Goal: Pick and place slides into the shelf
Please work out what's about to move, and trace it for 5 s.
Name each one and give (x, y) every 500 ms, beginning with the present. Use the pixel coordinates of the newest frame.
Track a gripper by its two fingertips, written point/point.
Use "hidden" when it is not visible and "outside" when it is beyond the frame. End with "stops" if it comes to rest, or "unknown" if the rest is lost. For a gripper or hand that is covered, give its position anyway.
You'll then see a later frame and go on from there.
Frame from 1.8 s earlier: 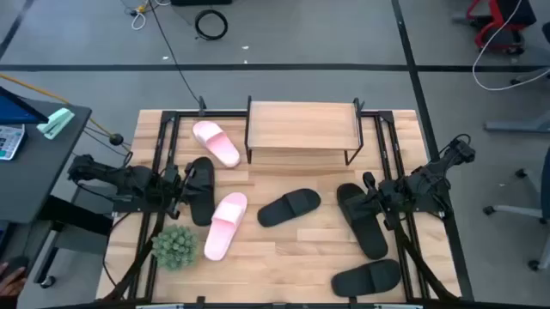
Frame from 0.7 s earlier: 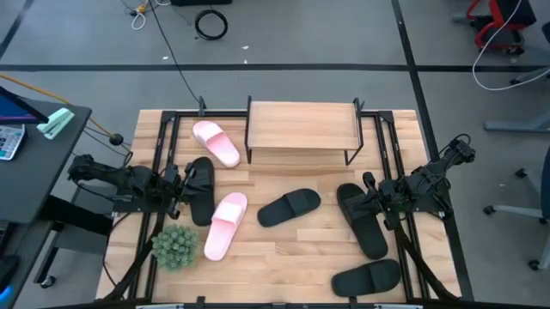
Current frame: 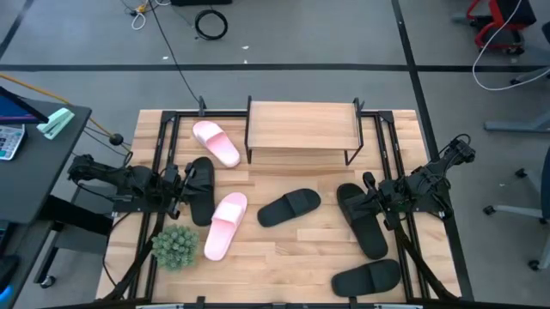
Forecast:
robot's left gripper: (210, 193)/(209, 195) (210, 193)/(209, 195) (210, 193)/(209, 195) (209, 193)/(209, 194) (209, 193)/(209, 194) (203, 177)/(202, 181) (215, 165)/(217, 171) (224, 194)/(224, 201) (224, 216)/(223, 223) (231, 209)/(230, 219) (233, 198)/(233, 204)

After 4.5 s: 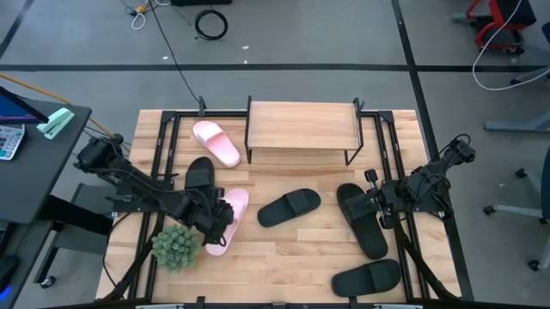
pink slide: (227, 222) (232, 221) (238, 221) (243, 220) (251, 173) (260, 125) (266, 117) (259, 118) stops
robot's left gripper: (231, 209)/(230, 219) (233, 198)/(233, 204) (232, 189)/(232, 192) (245, 203)/(245, 204) (257, 153)/(257, 154) (260, 110)/(260, 110) (265, 103)/(265, 104) (259, 105)/(259, 105) (254, 100)/(256, 106) (255, 100)/(256, 110) (243, 98)/(245, 107)

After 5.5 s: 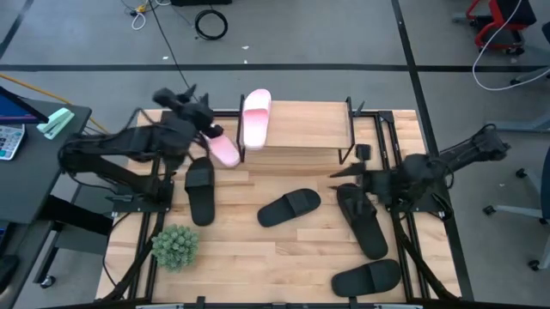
robot's left gripper: (196, 85)/(207, 94) (180, 82)/(192, 89) (190, 108)/(198, 115) (202, 144)/(208, 149) (210, 135)/(218, 141) (213, 133)/(220, 139) (210, 132)/(216, 138) (201, 131)/(208, 137) stops
robot's right gripper: (325, 186)/(324, 176) (241, 158)/(237, 148) (246, 164)/(243, 156) (274, 211)/(268, 204) (301, 207)/(297, 200) (299, 202)/(296, 194) (297, 197)/(294, 189) stops

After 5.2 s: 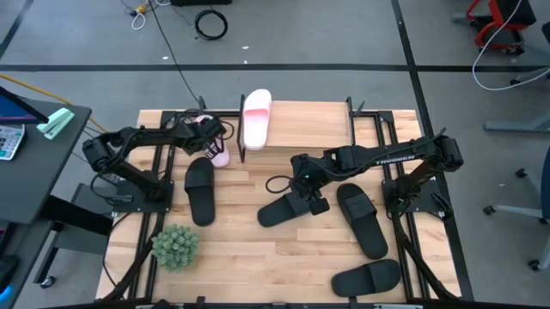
pink slide: (213, 141) (209, 142) (206, 138) (248, 129) (265, 125) (275, 122) (286, 118) (290, 121) (287, 120) stops
robot's left gripper: (199, 132)/(204, 137) (202, 133)/(203, 134) (196, 124)/(197, 124) (237, 108)/(238, 108) (266, 99)/(267, 99) (274, 105)/(275, 106) (276, 103)/(277, 104) (281, 105)/(282, 106) (277, 103)/(280, 106) (273, 104)/(280, 111) (262, 100)/(271, 110)
robot's right gripper: (295, 197)/(292, 189) (292, 197)/(289, 188) (292, 197)/(289, 188) (314, 203)/(313, 195) (327, 224)/(326, 215) (329, 222)/(327, 213) (328, 222)/(327, 213) (328, 222)/(326, 213) (327, 220)/(325, 211) (326, 219)/(325, 210) (320, 205)/(321, 196)

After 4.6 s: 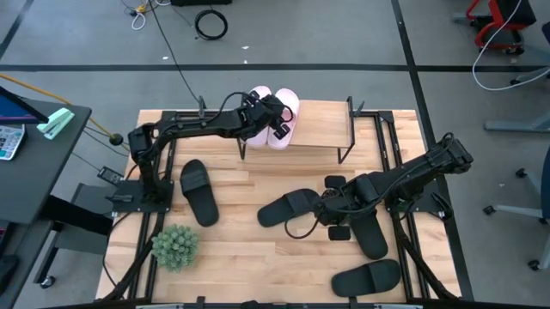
robot's left gripper: (274, 105)/(281, 113) (258, 102)/(266, 112) (221, 119)/(228, 129) (216, 125)/(221, 132) (210, 129)/(211, 130) (210, 129)/(211, 129) (211, 129)/(211, 129) (211, 129)/(212, 129) (214, 128)/(215, 129) (215, 148)/(216, 149) (237, 172)/(237, 174)
robot's right gripper: (325, 217)/(324, 208) (319, 202)/(321, 193) (315, 162)/(320, 154) (307, 132)/(309, 129) (309, 111)/(310, 111) (298, 112)/(298, 112) (293, 104)/(293, 104) (290, 102)/(290, 102) (290, 99)/(290, 99) (297, 111)/(297, 111) (320, 175)/(320, 174)

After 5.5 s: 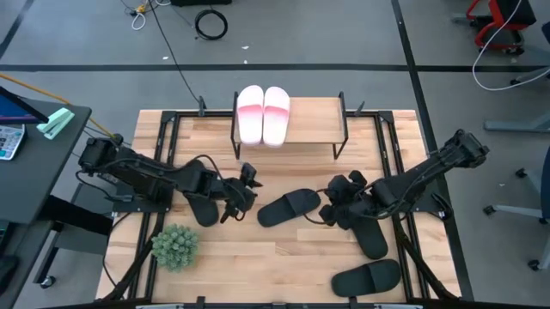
black slide: (289, 207) (289, 207) (289, 207) (290, 206) (296, 203) (299, 203) (296, 199) (293, 191) (292, 159) (297, 97) (309, 112)
robot's left gripper: (263, 186)/(258, 195) (287, 189)/(282, 199) (290, 194)/(285, 203) (293, 188)/(290, 197) (299, 189)/(295, 198) (301, 188)/(298, 197) (305, 189)/(302, 196) (300, 184)/(300, 185) (299, 163)/(299, 164) (288, 88)/(288, 89) (300, 95)/(301, 96)
robot's right gripper: (324, 192)/(324, 192) (322, 192)/(322, 192) (330, 182)/(330, 182) (330, 182)/(330, 182) (330, 182)/(330, 182) (319, 200)/(319, 200) (308, 196)/(308, 196) (312, 197)/(312, 197) (324, 207)/(324, 207) (324, 207)/(324, 207) (323, 201)/(323, 200)

